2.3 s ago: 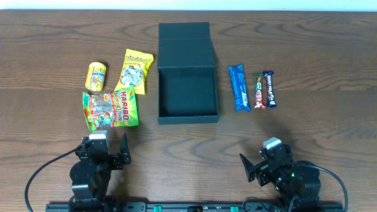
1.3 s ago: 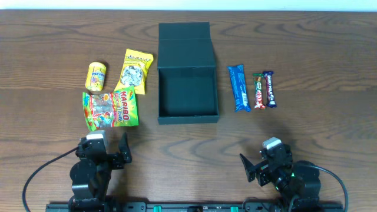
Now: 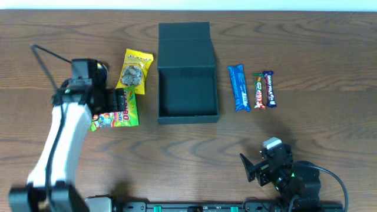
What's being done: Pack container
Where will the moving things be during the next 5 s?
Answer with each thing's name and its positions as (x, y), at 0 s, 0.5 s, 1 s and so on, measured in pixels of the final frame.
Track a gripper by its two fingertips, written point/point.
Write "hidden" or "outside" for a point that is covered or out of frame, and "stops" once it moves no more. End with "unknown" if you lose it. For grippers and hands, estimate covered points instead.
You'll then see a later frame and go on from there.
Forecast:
green Haribo bag: (110, 109) (113, 111) (115, 112) (138, 90) (172, 78) (188, 88) (193, 99) stops
left gripper: (88, 101)/(123, 101) (97, 106)/(121, 105) (106, 110)/(120, 109) (131, 89)/(140, 91) (166, 75)/(174, 81) (184, 85)/(192, 91) (189, 95)/(198, 102) (186, 94)/(198, 104) (173, 87)/(195, 102) (144, 71)/(178, 82) (125, 67)/(166, 73)
right gripper: (240, 154)/(268, 143) (240, 154)/(268, 143) (240, 154)/(268, 143) (240, 154)/(268, 143) (240, 154)/(268, 143) (240, 154)/(268, 143) (240, 154)/(268, 143) (241, 154)/(268, 143) (239, 150)/(265, 137) (240, 138)/(260, 126) (246, 113)/(257, 95)

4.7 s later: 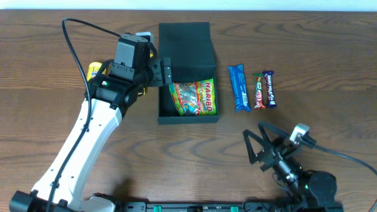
blue snack bar: (239, 88) (239, 88) (239, 88) (240, 88) (240, 82) (218, 65) (171, 90) (173, 93) (170, 94) (168, 94) (166, 95)
left gripper: (128, 66)/(168, 72) (123, 68)/(164, 74) (114, 69)/(157, 75) (114, 69)/(157, 75) (98, 67)/(144, 71) (84, 58)/(120, 72) (85, 60)/(121, 75) stops
right gripper: (244, 131)/(260, 123) (246, 100)/(254, 77) (234, 90)/(254, 87) (233, 92)/(248, 89) (235, 85)/(245, 82) (214, 68)/(224, 66) (165, 95)/(176, 92) (162, 99)/(177, 95) (169, 99)/(178, 97) (170, 106)/(176, 104) (168, 107)/(174, 105)

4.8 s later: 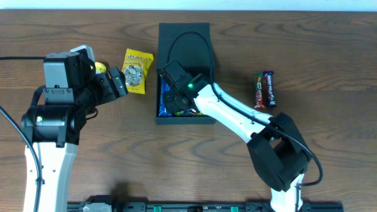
purple Dairy Milk bar: (270, 89) (270, 89) (270, 89) (270, 89) (270, 89) (270, 89) (270, 89) (270, 89) (270, 89) (254, 85) (228, 79)
left gripper: (85, 62)/(122, 77) (85, 62)/(122, 77) (85, 62)/(121, 77) (84, 62)/(121, 77) (84, 62)/(121, 77) (84, 62)/(121, 77) (85, 64)/(121, 79) (85, 64)/(121, 80) (84, 62)/(121, 78) (81, 62)/(118, 77) (76, 61)/(113, 77)
right gripper: (168, 107)/(174, 105) (167, 108)/(174, 106) (165, 110)/(171, 109) (162, 113)/(168, 111) (168, 99)/(173, 97) (170, 92)/(175, 90) (199, 72)/(206, 69) (233, 66)/(242, 64) (254, 80)/(267, 80) (249, 83)/(260, 82) (226, 79)/(234, 76)

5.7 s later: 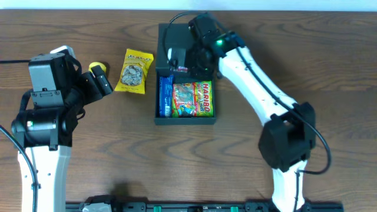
purple Dairy Milk bar: (192, 70) (193, 74) (193, 77) stops
yellow candy bag: (134, 71) (134, 71) (134, 71) (134, 71) (134, 71) (134, 71) (134, 71) (136, 70) (137, 69) (156, 80) (179, 95)
left gripper: (70, 61)/(106, 77) (70, 61)/(106, 77) (70, 61)/(106, 77) (70, 61)/(106, 77) (70, 62)/(106, 79) (70, 62)/(107, 79) (71, 63)/(110, 75) (89, 67)/(123, 74) (117, 71)/(140, 76) (142, 81)/(158, 87) (167, 93)/(177, 101)
right gripper: (194, 73)/(197, 67) (193, 77)/(196, 70) (192, 81)/(195, 74) (189, 86)/(192, 77) (189, 87)/(193, 77) (199, 84)/(203, 76) (200, 75)/(206, 67) (212, 73)/(211, 62) (231, 75)/(220, 59) (251, 69)/(239, 53) (271, 62)/(261, 46)

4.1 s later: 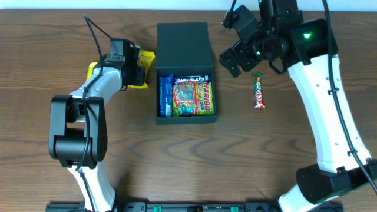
yellow candy bag: (138, 69) (161, 83) (183, 97) (190, 105) (188, 104) (188, 105) (187, 104) stops
left gripper: (123, 72)/(143, 76) (147, 84)/(162, 90) (172, 95)/(181, 104) (175, 91)/(187, 108) (137, 62)/(166, 80) (64, 55)/(121, 53) (67, 59)/(126, 58) (67, 61)/(127, 60) (68, 63)/(128, 62) (72, 67)/(120, 68) (79, 73)/(108, 77)
right gripper: (234, 75)/(221, 59) (255, 68)/(244, 52) (275, 61)/(266, 44) (282, 59)/(273, 43) (264, 75)/(253, 60) (196, 114)/(191, 109) (201, 114)/(196, 107) (198, 109)/(192, 101) (195, 103)/(187, 95) (211, 98)/(200, 87) (238, 89)/(219, 74)

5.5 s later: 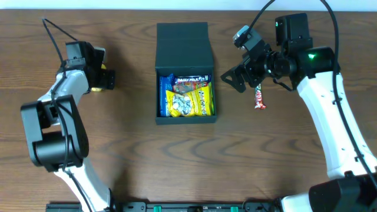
yellow Mentos bottle: (98, 77) (127, 80) (155, 82) (184, 85) stops
red and green KitKat bar: (259, 91) (259, 91) (259, 91) (259, 91) (259, 91) (259, 91) (253, 82) (238, 58) hidden (187, 75) (187, 75)
left gripper: (88, 77)/(111, 81) (120, 77)/(136, 83) (151, 76)/(161, 86) (183, 75)/(186, 89) (147, 64)/(166, 73) (111, 52)/(147, 57) (88, 44)/(134, 47) (83, 44)/(129, 46) (70, 44)/(117, 46) (70, 45)/(117, 47) (74, 44)/(120, 47)
right gripper: (242, 91)/(221, 77) (248, 88)/(229, 72) (255, 85)/(237, 68) (262, 82)/(244, 63) (258, 85)/(253, 73) (255, 87)/(261, 82) (248, 81)/(260, 79) (235, 61)/(243, 57) (187, 79)/(190, 72) (188, 81)/(190, 72) (219, 68)/(216, 55)

